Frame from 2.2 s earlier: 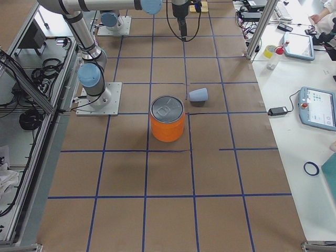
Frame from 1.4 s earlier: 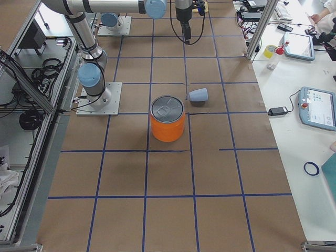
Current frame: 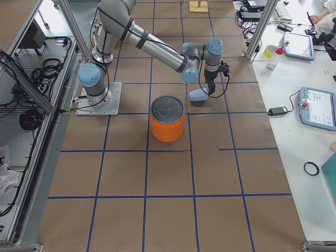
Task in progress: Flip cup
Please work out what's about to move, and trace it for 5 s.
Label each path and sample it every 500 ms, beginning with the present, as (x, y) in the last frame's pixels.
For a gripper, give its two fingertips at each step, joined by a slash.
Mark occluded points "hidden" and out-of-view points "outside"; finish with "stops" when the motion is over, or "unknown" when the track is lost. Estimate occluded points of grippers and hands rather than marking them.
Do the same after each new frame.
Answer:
light blue cup: (198, 95) (198, 95) (198, 95) (198, 95) (198, 96) (196, 82) (193, 66) (191, 51) (189, 51) (187, 50) (186, 49)
left gripper: (211, 96)/(210, 90) (208, 97)/(207, 93) (207, 98)/(206, 94) (207, 99)/(205, 96) (206, 99)/(205, 97) (204, 84)/(203, 82) (201, 66)/(200, 64) (199, 50)/(197, 49) (195, 48)/(193, 47) (191, 46)/(189, 46) (190, 44)/(186, 43)

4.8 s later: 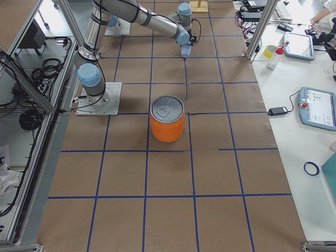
light blue cup: (186, 50) (187, 48) (187, 48) (187, 47) (187, 47) (187, 47) (187, 47) (187, 48) (188, 45) (190, 42) (196, 28)
left gripper: (189, 45)/(187, 45) (190, 42)/(185, 41) (189, 39)/(184, 38) (188, 36)/(183, 34) (185, 38)/(182, 36) (183, 41)/(183, 39) (185, 41)/(184, 40) stops
right gripper: outside outside outside outside outside (192, 23)/(188, 22) (191, 33)/(189, 30) (190, 42)/(189, 38) (191, 41)/(191, 37) (194, 38)/(193, 35) (199, 24)/(198, 22)

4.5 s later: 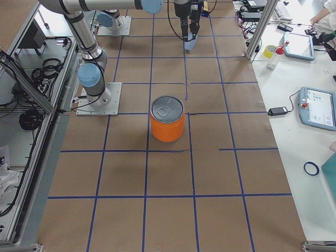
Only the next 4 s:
light blue cup: (190, 42) (196, 27) (202, 13) (200, 16) (198, 18) stops
right gripper: (194, 37)/(193, 35) (199, 23)/(198, 21) (205, 10)/(203, 9) (203, 12)/(201, 11) (201, 14)/(199, 13) stops

